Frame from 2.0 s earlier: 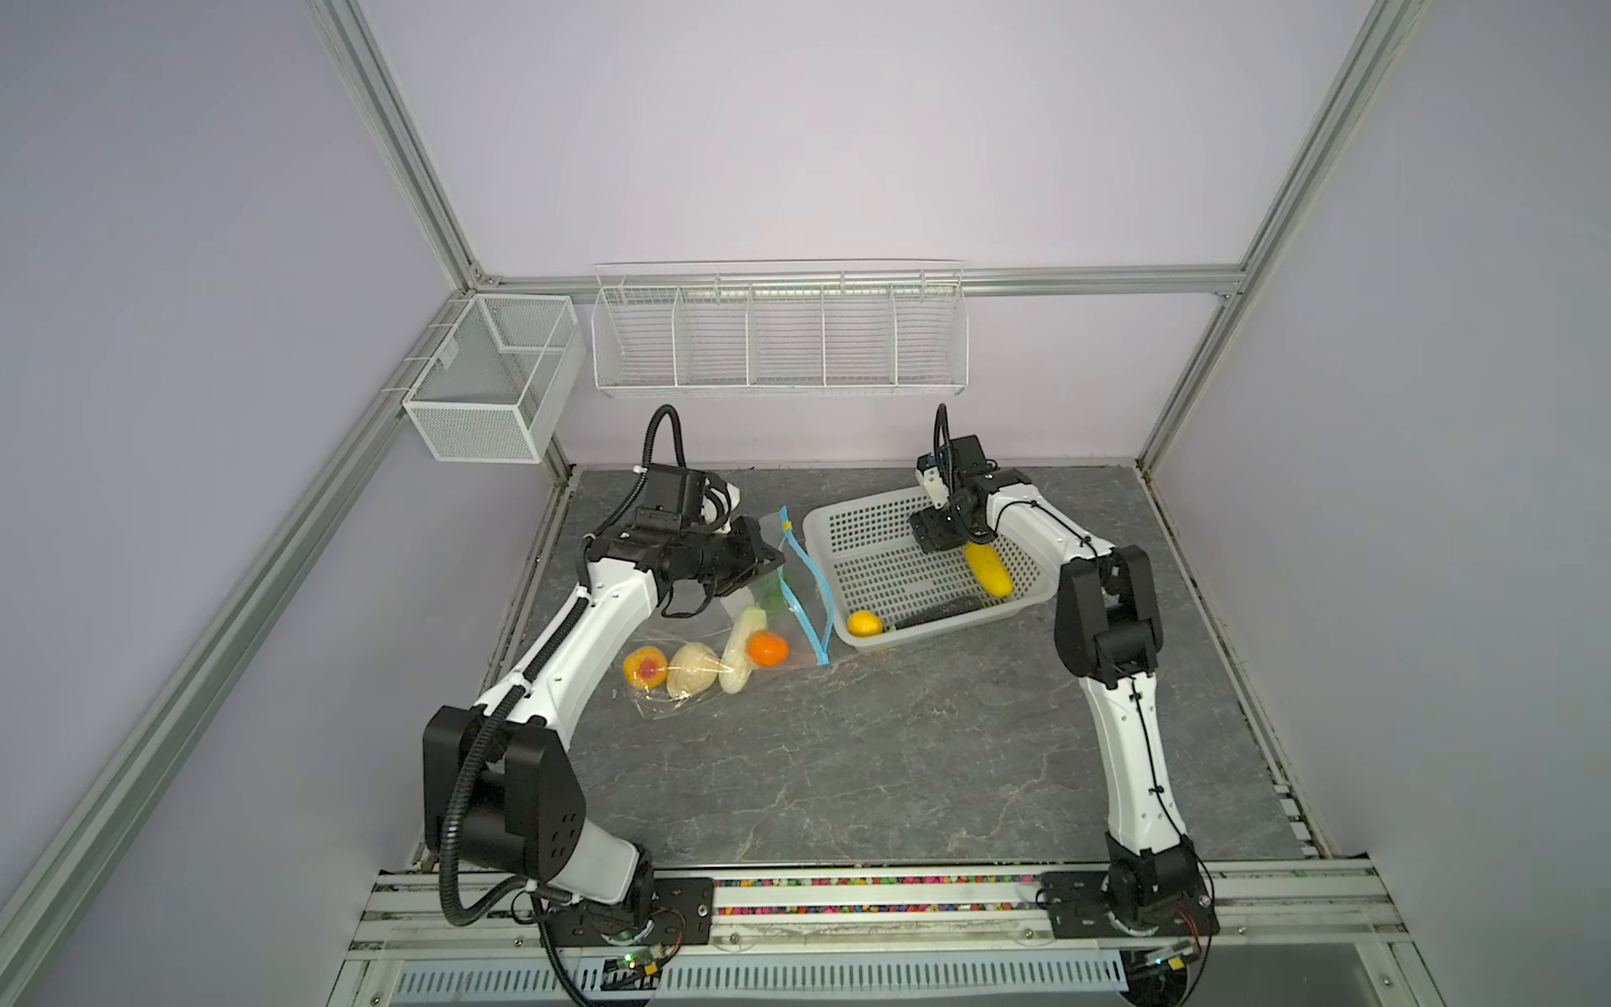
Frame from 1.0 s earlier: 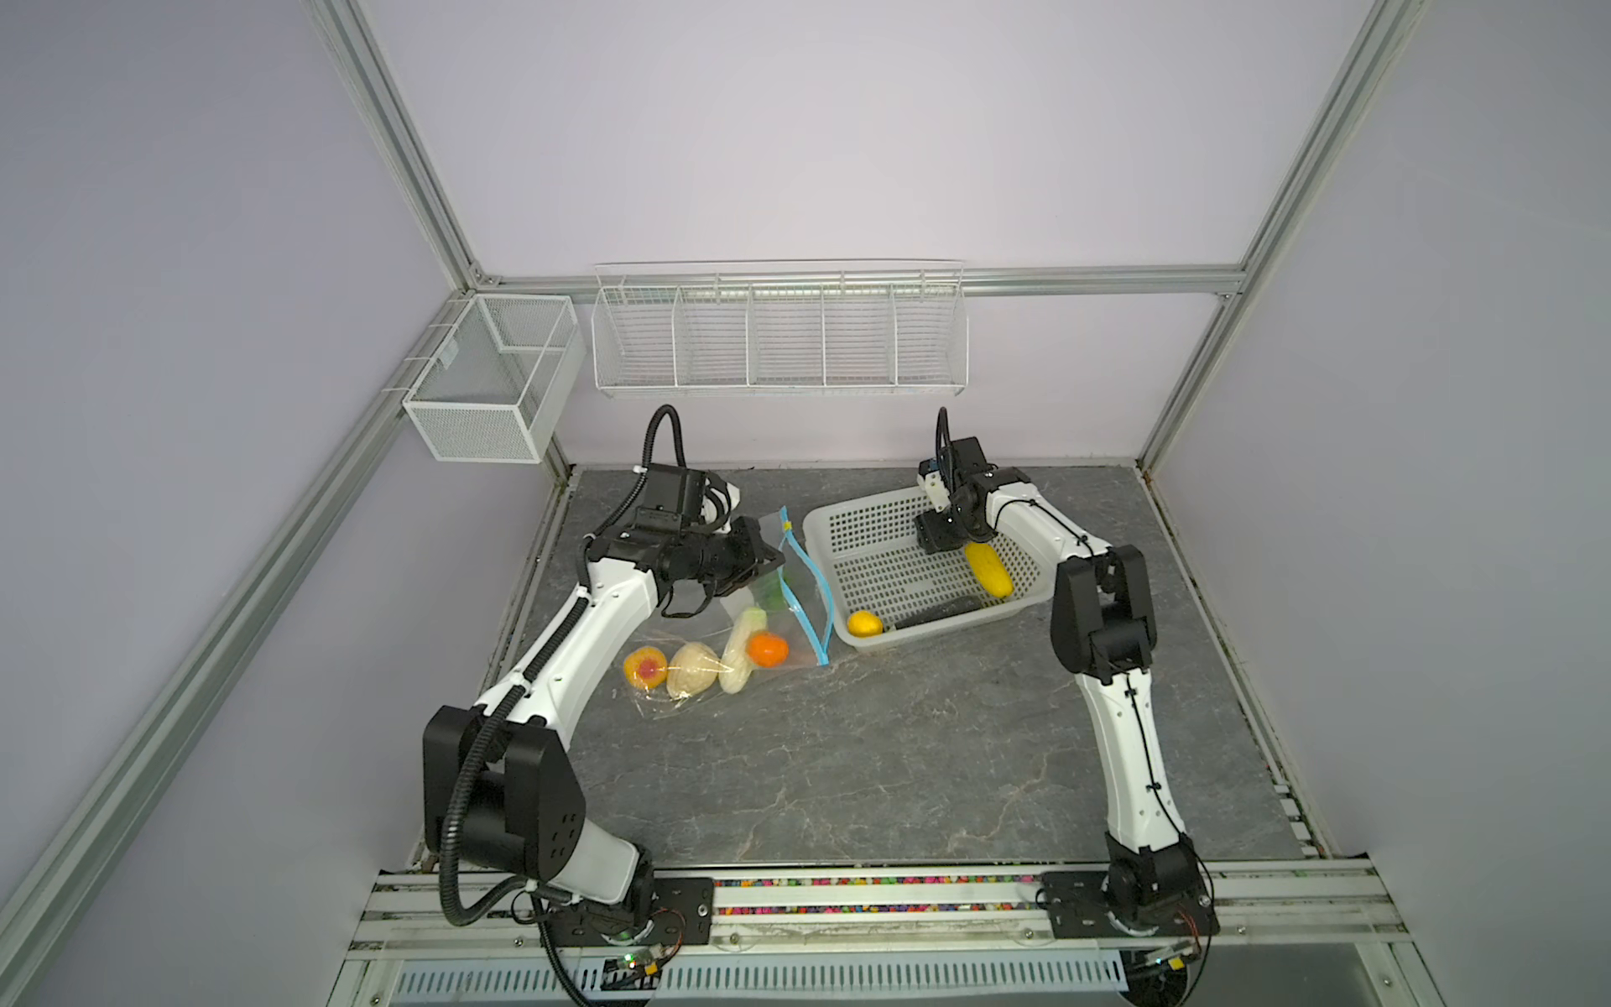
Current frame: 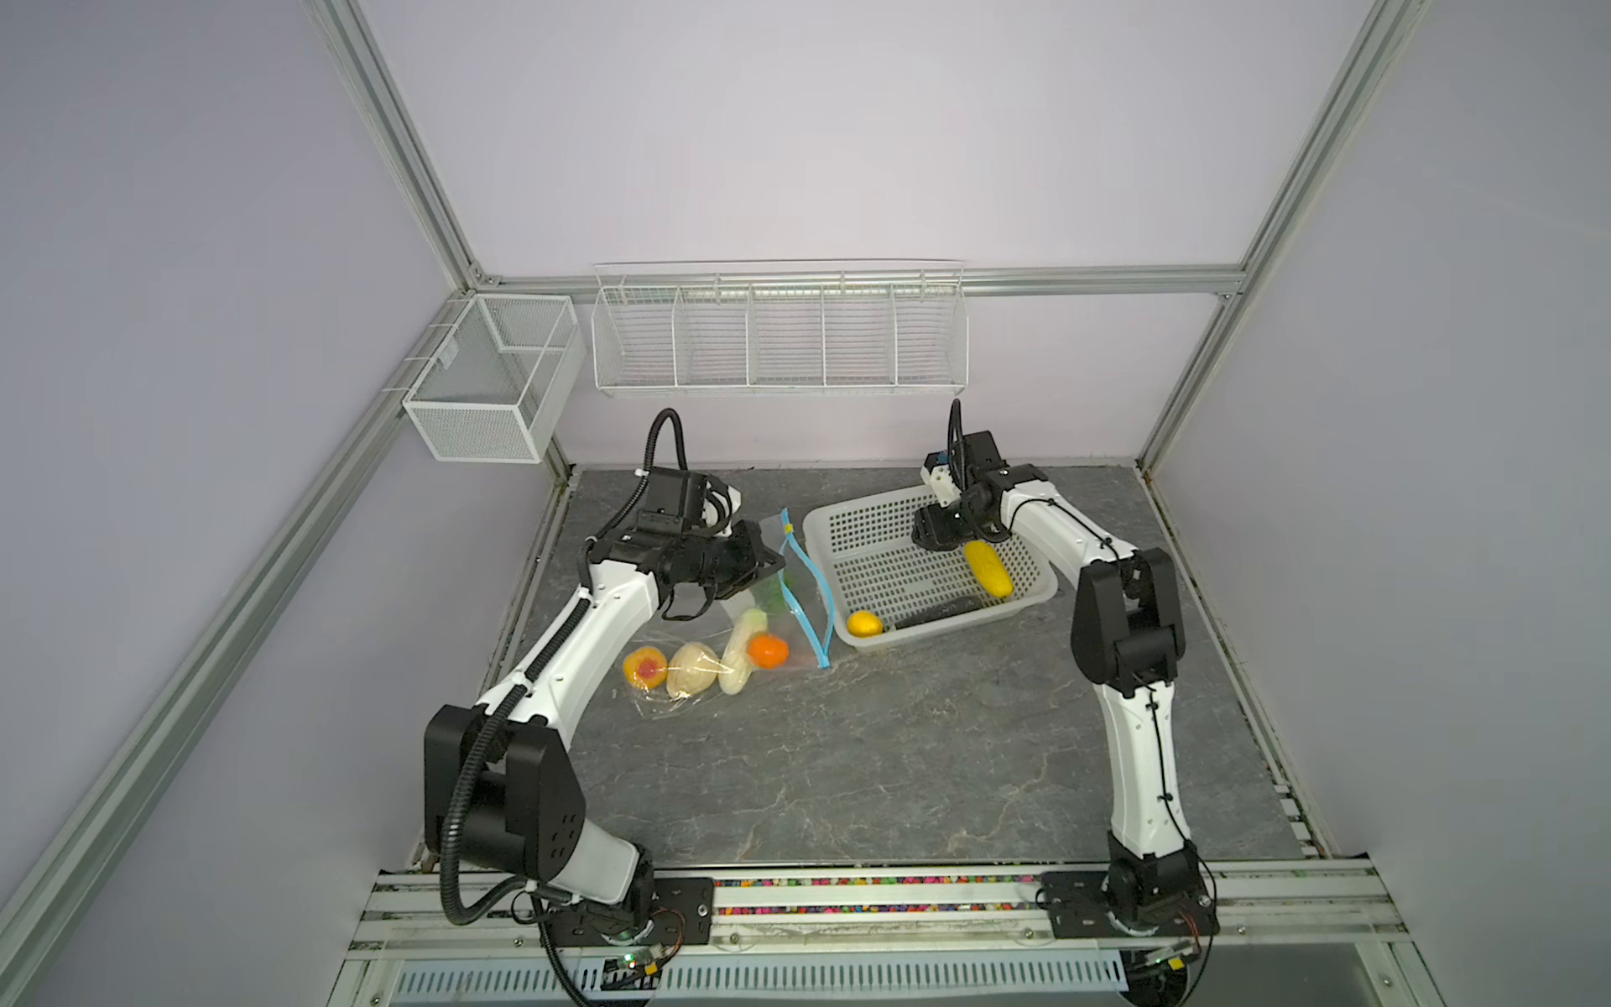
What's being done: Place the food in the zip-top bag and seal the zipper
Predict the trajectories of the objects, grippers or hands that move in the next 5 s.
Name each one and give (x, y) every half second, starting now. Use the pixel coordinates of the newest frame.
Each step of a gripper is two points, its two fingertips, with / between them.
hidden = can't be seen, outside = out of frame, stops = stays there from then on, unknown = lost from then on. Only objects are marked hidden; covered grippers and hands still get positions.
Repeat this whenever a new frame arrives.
dark avocado: (931, 529) (926, 536) (916, 541) (871, 547) (835, 560) (811, 584) (804, 601) (800, 617) (796, 634) stops
robot's right gripper: (915, 538)/(947, 532) (908, 545)/(938, 541) (897, 548)/(926, 547) (841, 554)/(863, 548) (808, 575)/(824, 565) (796, 590)/(812, 581) (786, 610)/(804, 600) (787, 613)/(808, 602) (787, 612)/(810, 599) (800, 598)/(827, 583) (899, 547)/(936, 535)

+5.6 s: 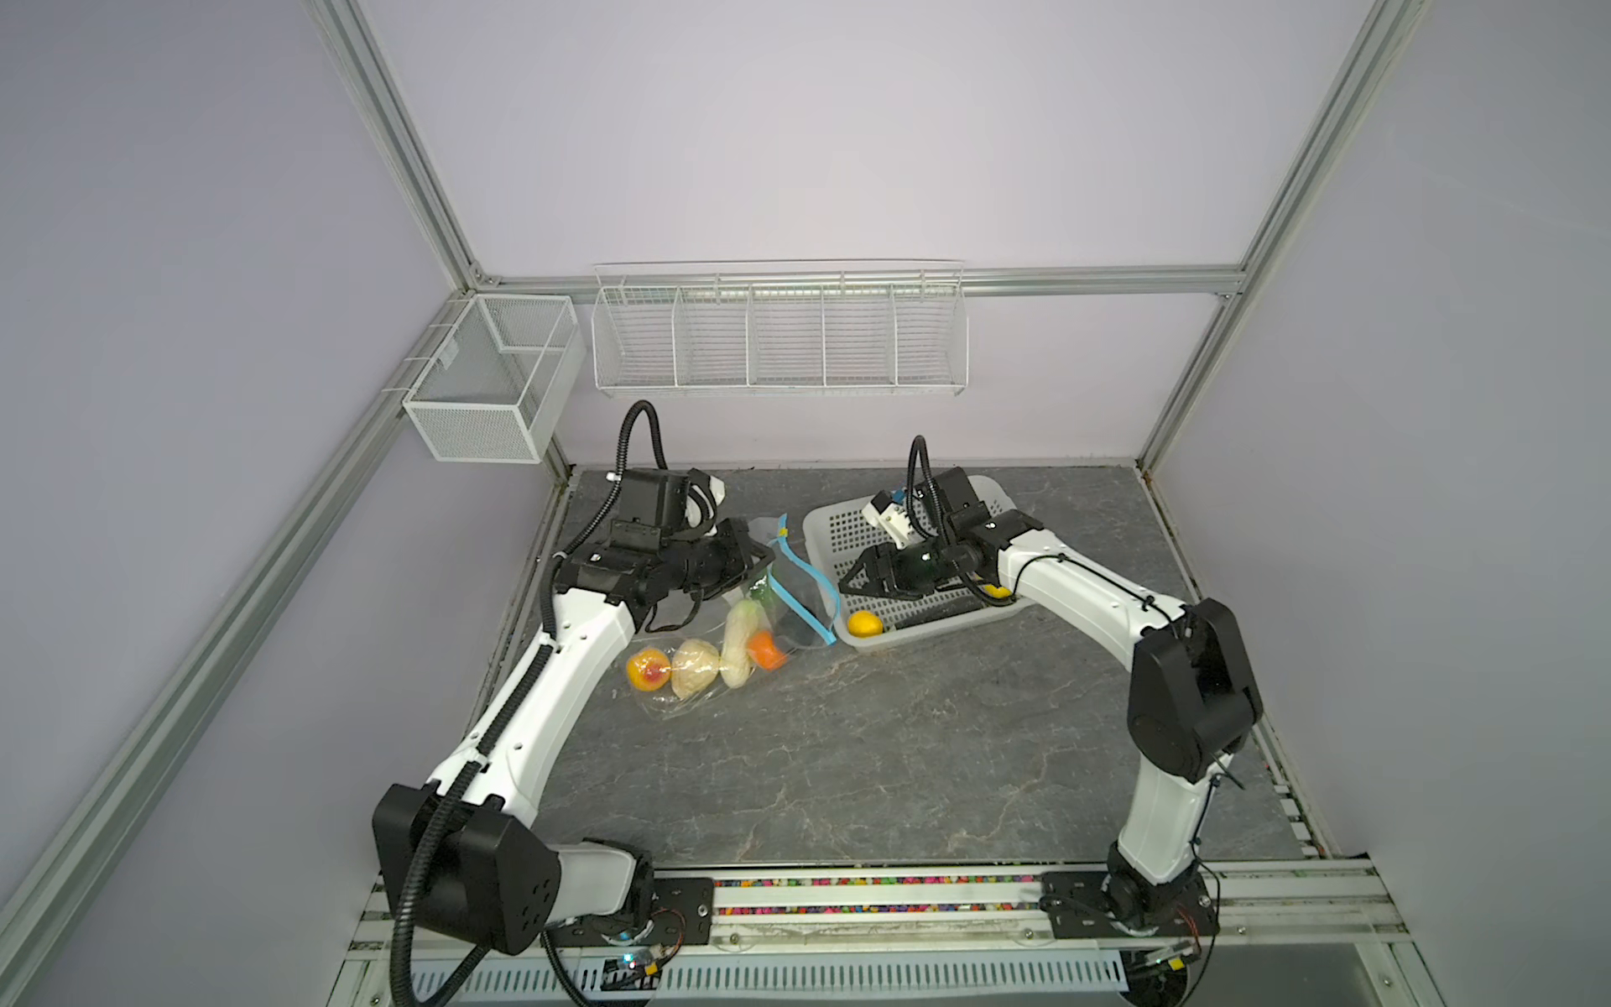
clear zip-top bag with blue zipper: (738, 619) (737, 616) (734, 610) (731, 591) (722, 586) (712, 582) (690, 588) (630, 598) (666, 622) (689, 621) (702, 619)
dark avocado: (793, 632) (790, 628) (785, 621) (770, 613) (744, 630) (717, 647) (693, 654) (620, 659) (632, 683) (670, 680) (702, 674)
yellow-red peach: (649, 670) (654, 668) (658, 668) (675, 662) hidden hidden hidden hidden (590, 681) (606, 674) (619, 667)
round beige bun: (695, 665) (700, 662) (703, 660) (719, 649) (726, 645) (733, 642) (710, 644) (642, 658) (638, 685) (647, 683) (661, 674)
white radish with green leaves: (740, 632) (742, 628) (740, 620) (736, 602) (728, 604) (720, 607) (695, 613) (638, 619) (657, 643) (672, 640) (687, 634)
orange fruit: (765, 650) (765, 646) (764, 639) (753, 627) (718, 628) (682, 629) (653, 640) (590, 633) (603, 639) (619, 635) (634, 628)
robot's left gripper: (770, 557)/(772, 556) (766, 552)/(767, 551) (757, 550)/(759, 549) (721, 530)/(723, 529) (696, 525)/(698, 523) (666, 534)/(668, 533) (644, 542)/(647, 540) (594, 533)/(597, 532) (711, 560)/(713, 559) (757, 558)/(759, 557) (767, 556)/(768, 555)
robot's right gripper: (840, 588)/(863, 591) (817, 597)/(829, 601) (811, 588)/(812, 589) (790, 555)/(791, 555) (770, 544)/(771, 544) (755, 552)/(757, 552) (731, 551)/(733, 551) (666, 579)/(667, 580) (748, 615)/(751, 618) (767, 594)/(778, 600) (875, 552)/(898, 551)

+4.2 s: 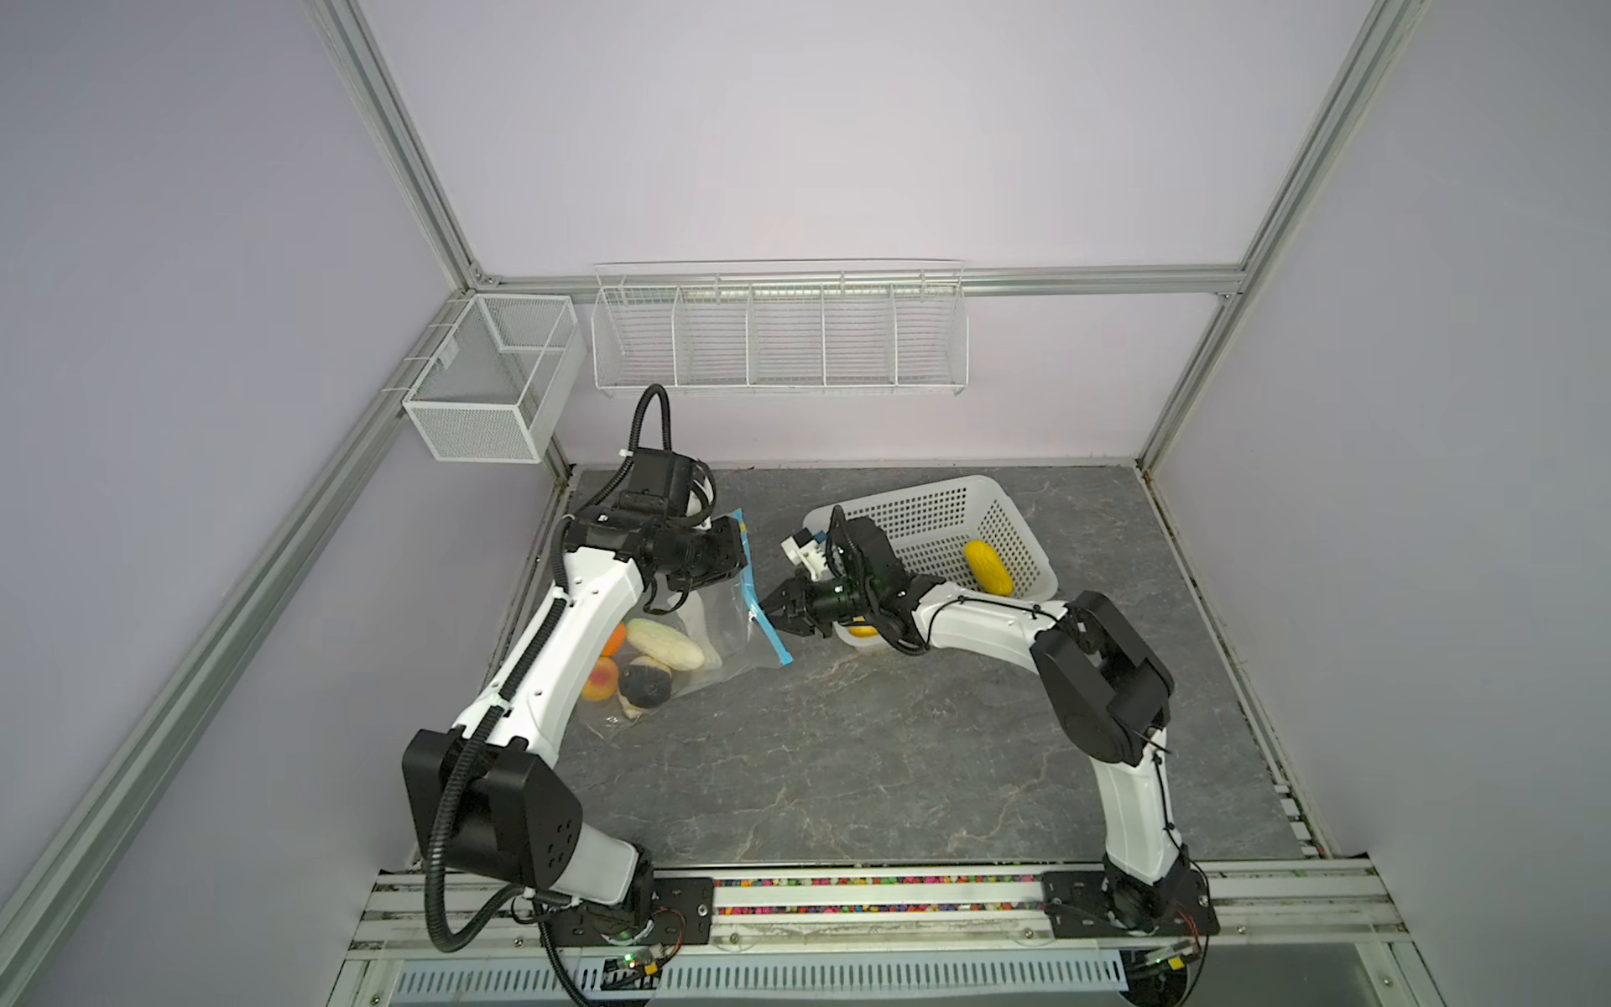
clear zip-top bag with blue zipper: (680, 622) (693, 620) (705, 618) (709, 617) (710, 617) (710, 617) (710, 617) (710, 617) (710, 617) (716, 614) (723, 611)
dark avocado: (644, 685) (682, 678) (705, 673) (709, 672) (710, 672) (710, 672) (710, 672) (710, 672) (710, 672) (720, 669) (730, 665)
yellow corn cob: (989, 569) hidden (989, 569) (989, 569) (988, 569) (985, 562) (959, 552) (890, 562) (821, 571) (814, 578) (811, 585)
yellow-red peach: (597, 680) (610, 671) (622, 665) (626, 663) (627, 662) (627, 662) (627, 662) (627, 662) (627, 662) (637, 659) (647, 656)
round beige bun: (637, 690) (652, 680) (665, 673) (668, 672) (670, 672) (670, 672) (670, 672) (670, 672) (670, 672) (679, 668) (690, 663)
white radish with green leaves: (662, 644) (677, 638) (690, 633) (694, 632) (695, 632) (695, 632) (695, 632) (695, 632) (695, 632) (704, 627) (713, 623)
orange fruit: (609, 639) (625, 633) (637, 626) (641, 624) (642, 624) (642, 624) (642, 624) (642, 624) (642, 624) (651, 621) (661, 617)
robot's left gripper: (742, 563)/(744, 562) (760, 557)/(762, 557) (772, 556)/(773, 556) stops
robot's right gripper: (750, 614)/(754, 618) (791, 582)/(806, 587) (916, 549)/(944, 546) (962, 563)/(996, 556) (968, 567)/(1000, 560) (968, 565)/(991, 561) (961, 526)/(979, 526) (858, 538)/(868, 540) (801, 568)/(807, 569) (781, 567)/(787, 567) (789, 583)/(795, 584)

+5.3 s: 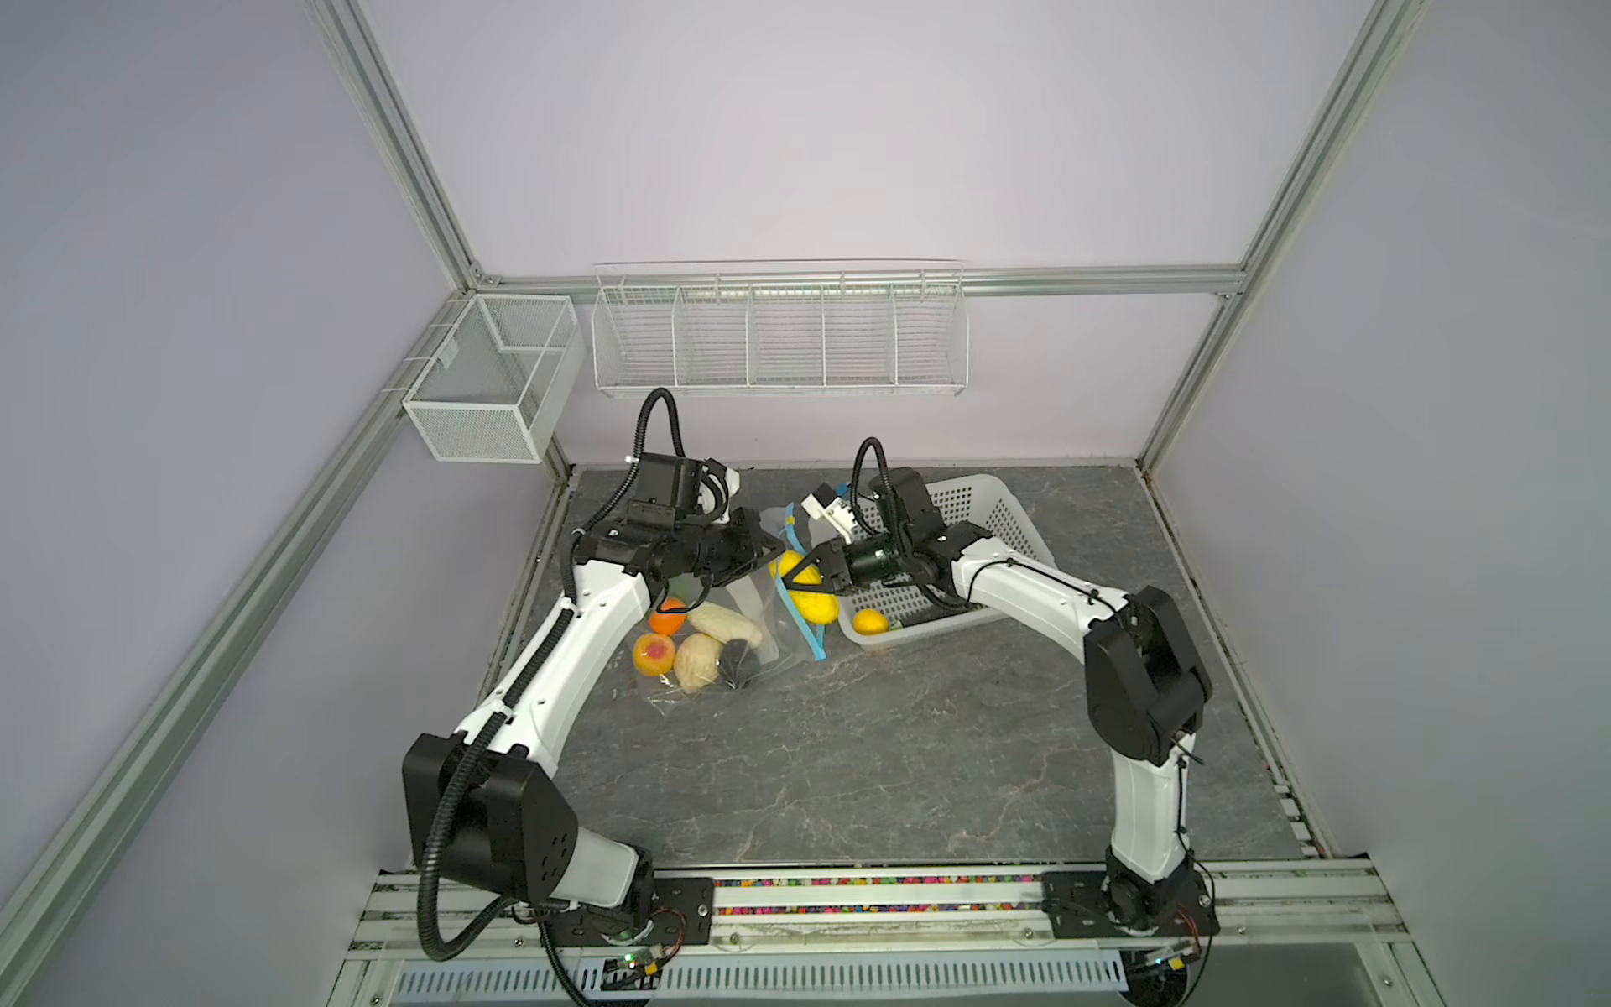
yellow corn cob: (808, 589) (798, 587) (793, 589) (768, 624) stops
robot's right gripper: (783, 585)/(789, 586) (771, 576)/(779, 578) (773, 583)/(787, 586) (770, 580)/(792, 585) (827, 555)/(850, 554) (879, 585)/(905, 581) (880, 612)/(903, 607) (875, 629)/(897, 624) (863, 631)/(886, 624) (872, 626)/(896, 618) (860, 607)/(892, 599)

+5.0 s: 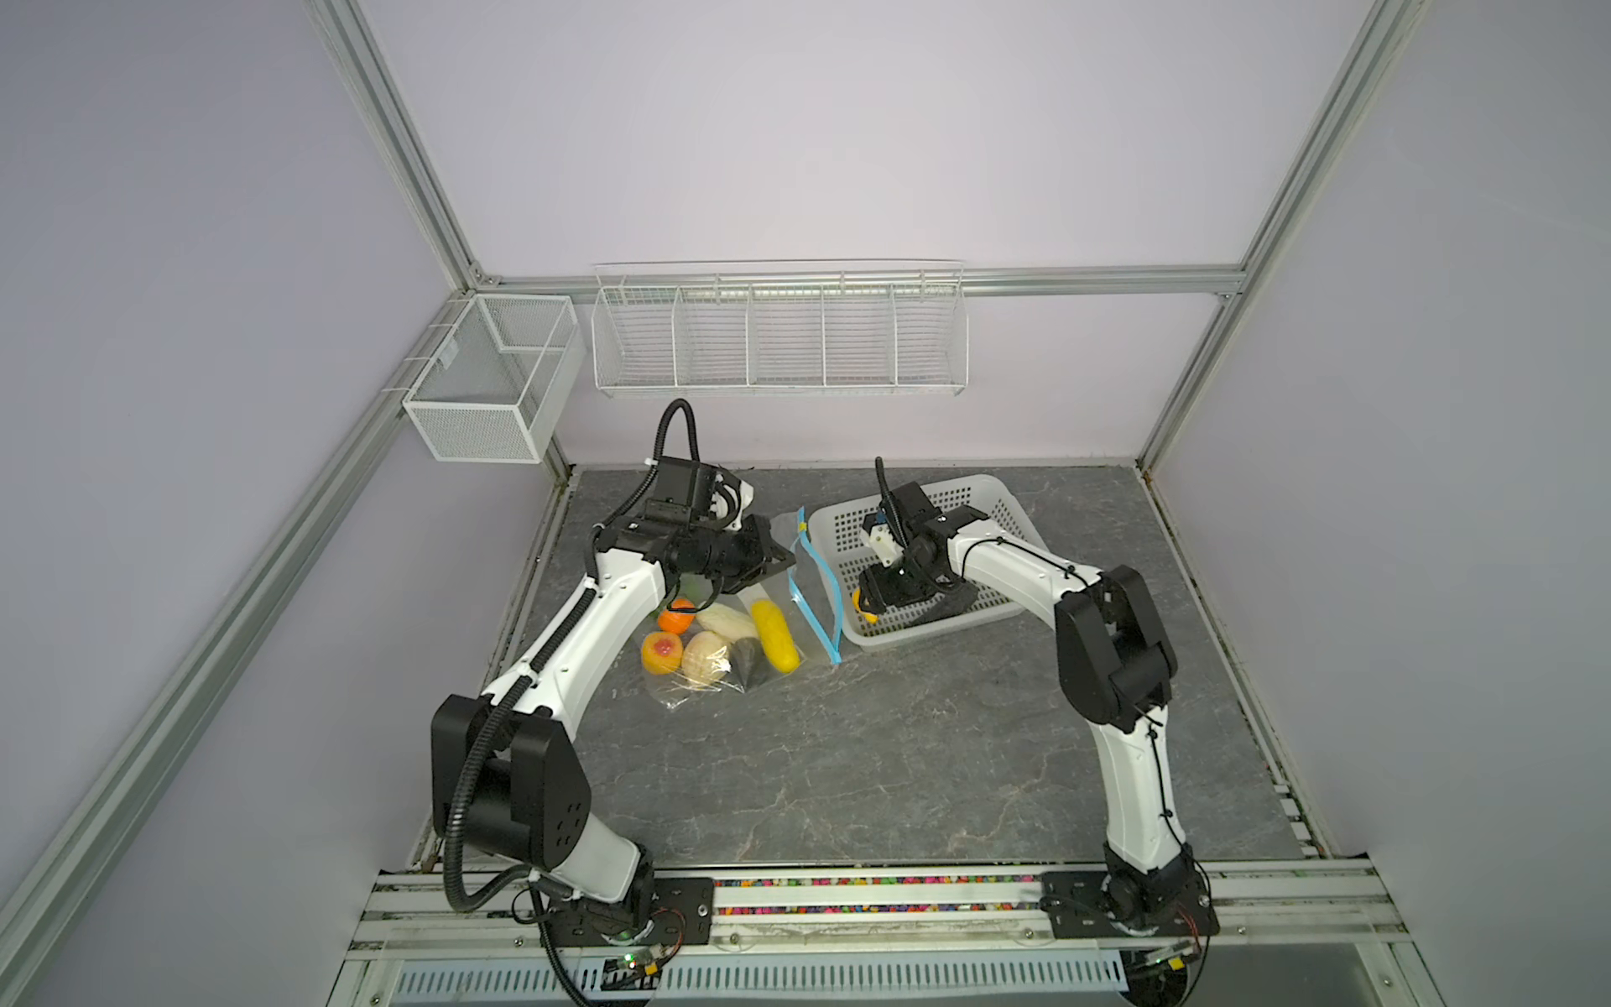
small yellow lemon: (868, 607) (871, 604) (878, 592) (873, 564) (830, 577) (814, 588) (801, 591) (789, 594) (779, 602) (774, 618) (770, 630)
robot's right gripper: (862, 607)/(893, 599) (858, 606)/(881, 600) (869, 592)/(892, 588) (862, 565)/(882, 559) (811, 582)/(827, 573) (790, 597)/(806, 588) (786, 604)/(802, 596) (767, 598)/(781, 593) (761, 597)/(780, 592) (768, 593)/(787, 589) (863, 563)/(895, 560)

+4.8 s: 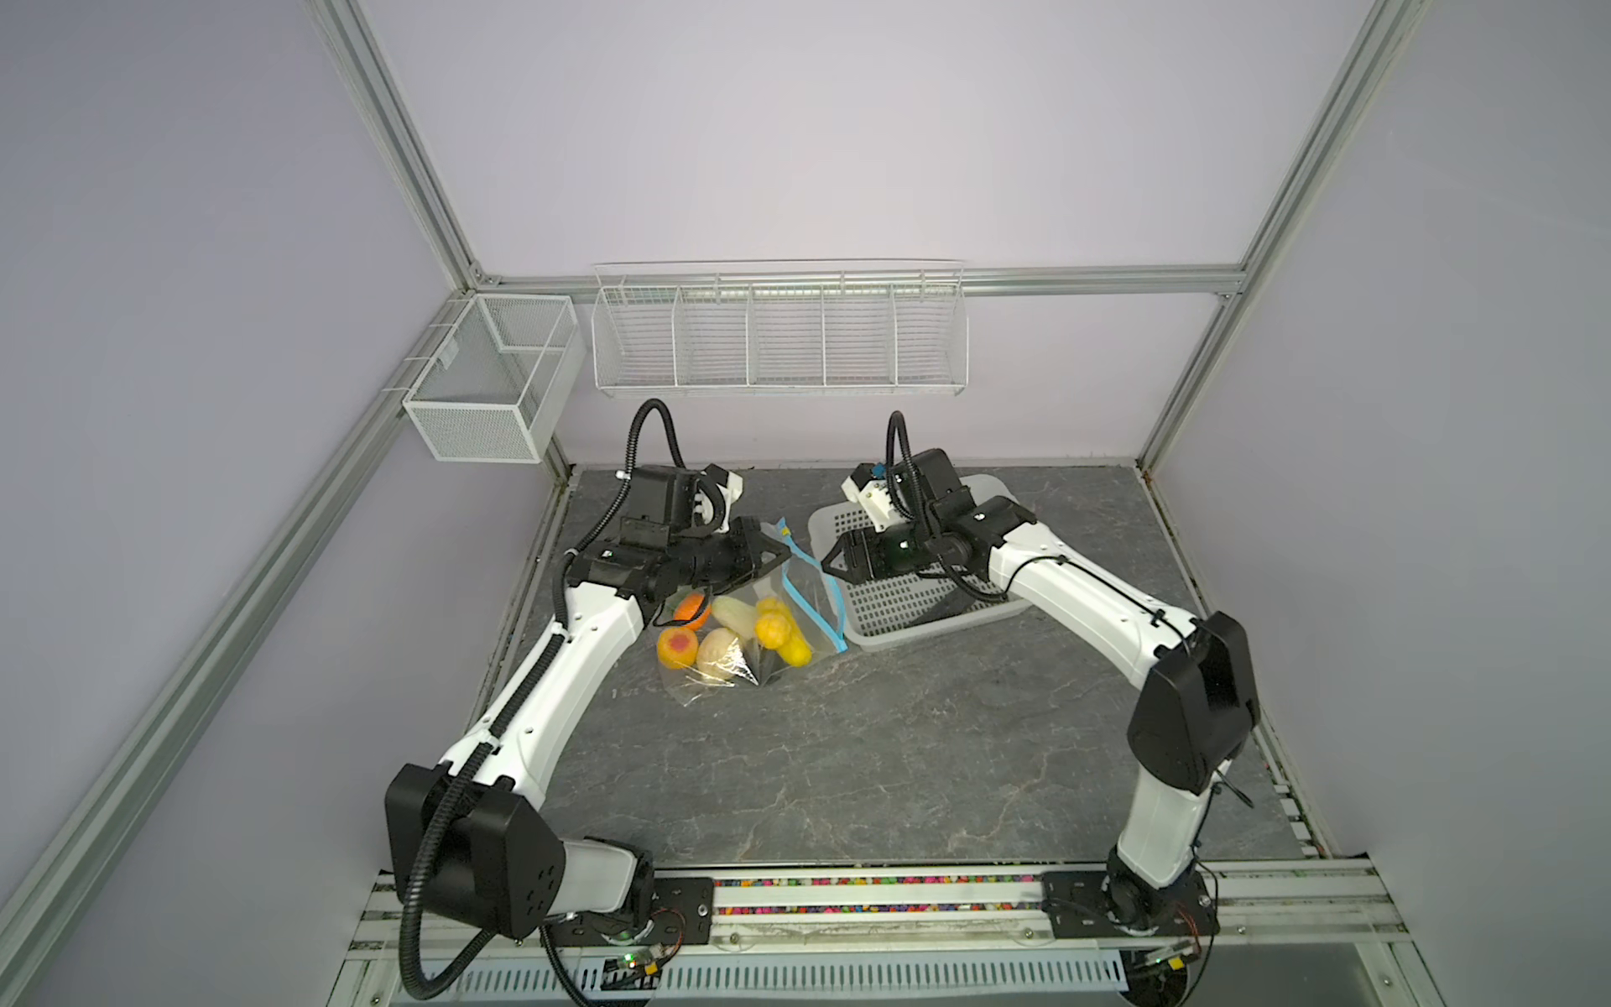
long dark eggplant: (944, 607) (944, 607) (944, 607) (944, 607) (940, 604) (936, 601) (933, 592) (932, 575) (913, 560) (886, 549) (851, 544)
robot's right gripper: (824, 567)/(852, 563) (927, 561)/(962, 563) (955, 571)/(988, 582) (947, 589)/(977, 603) (941, 590)/(960, 600) (939, 586)/(956, 596) (940, 564)/(955, 573) (942, 544)/(958, 554) (925, 522)/(941, 531) (903, 501)/(919, 509) (870, 496)/(887, 504)

